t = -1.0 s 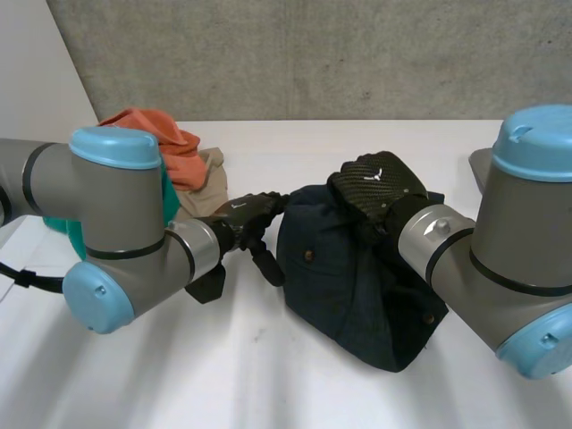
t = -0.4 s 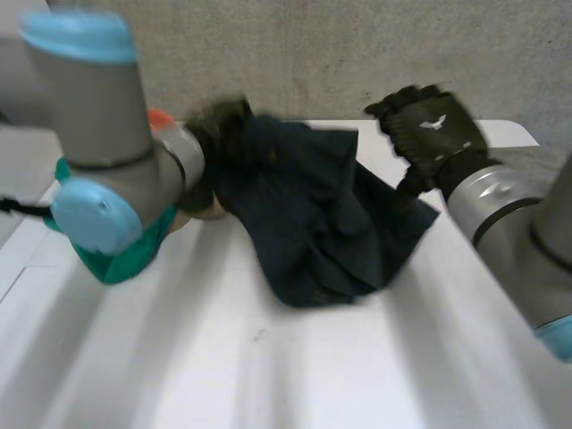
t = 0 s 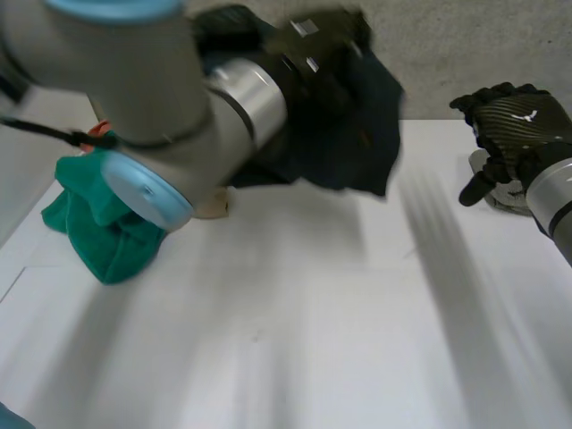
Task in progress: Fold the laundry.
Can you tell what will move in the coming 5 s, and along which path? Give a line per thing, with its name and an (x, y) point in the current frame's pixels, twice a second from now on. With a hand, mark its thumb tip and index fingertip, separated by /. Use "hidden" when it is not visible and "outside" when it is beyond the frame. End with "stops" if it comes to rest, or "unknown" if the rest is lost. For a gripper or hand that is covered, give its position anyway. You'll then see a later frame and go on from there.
dark navy shorts: (299, 107) (362, 237) (355, 233) (364, 161) (367, 184) (330, 242) (323, 241) (332, 219) (316, 155) (303, 146) (301, 191)
left robot hand: (347, 100)/(366, 49) (322, 172)/(366, 77) (213, 242)/(237, 166) (260, 257)/(267, 186) (288, 227)/(300, 196) (235, 214)/(251, 176) (200, 204)/(226, 137) (228, 173)/(246, 136) (215, 139)/(228, 116) (207, 162)/(221, 138) (222, 223)/(239, 196)
right robot hand: (465, 200)/(451, 105) (467, 212)/(439, 119) (344, 250)/(324, 231) (407, 85)/(391, 49) (421, 99)/(417, 65) (419, 211)/(405, 174) (431, 220)/(403, 149) (421, 192)/(408, 156) (416, 154)/(402, 133) (415, 171)/(394, 145) (415, 229)/(388, 194)

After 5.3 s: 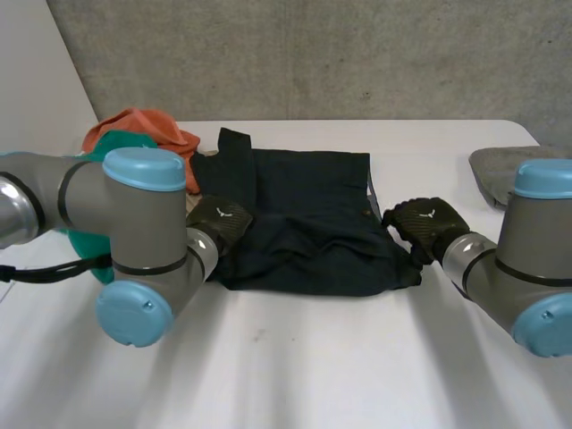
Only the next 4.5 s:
dark navy shorts: (299, 219) (302, 237) (304, 255) (295, 108) (320, 234) (330, 284) (329, 290) (326, 291) (316, 290) (322, 273)
left robot hand: (231, 259)/(250, 231) (205, 255)/(223, 229) (179, 250)/(195, 228) (172, 97)/(186, 80) (196, 318)/(225, 285) (201, 314)/(236, 256) (208, 277)/(235, 230) (217, 248)/(233, 223) (193, 241)/(219, 183) (219, 398)/(246, 344)
right robot hand: (415, 265)/(384, 223) (422, 264)/(395, 230) (429, 264)/(407, 237) (445, 109)/(431, 85) (461, 269)/(435, 240) (468, 319)/(441, 285) (467, 325)/(441, 290) (465, 329)/(440, 295) (451, 324)/(420, 288) (465, 282)/(445, 248)

